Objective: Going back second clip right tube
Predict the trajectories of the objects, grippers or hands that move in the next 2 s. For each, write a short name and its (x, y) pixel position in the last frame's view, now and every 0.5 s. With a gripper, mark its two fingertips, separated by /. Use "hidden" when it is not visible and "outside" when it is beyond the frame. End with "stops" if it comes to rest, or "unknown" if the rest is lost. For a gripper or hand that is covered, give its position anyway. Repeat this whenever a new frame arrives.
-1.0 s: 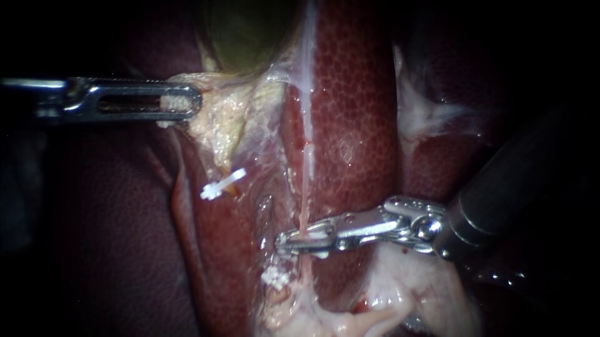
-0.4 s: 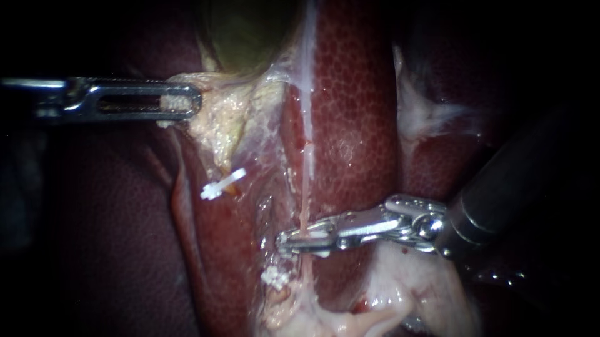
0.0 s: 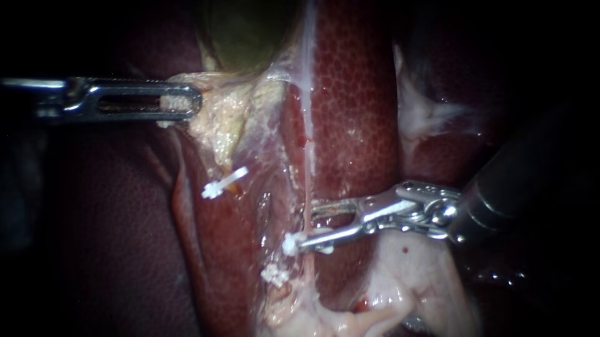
gallbladder neck with clipped duct: (223, 117) (223, 117) (226, 118) (247, 129) (258, 135)
left gripper: (201, 98)/(197, 105) (200, 99)/(196, 106) (204, 100)/(201, 107) (237, 116)/(233, 123) (253, 125)/(250, 132)
right gripper: (303, 211)/(294, 246) (356, 164)/(356, 212) (361, 161)/(363, 221) stops

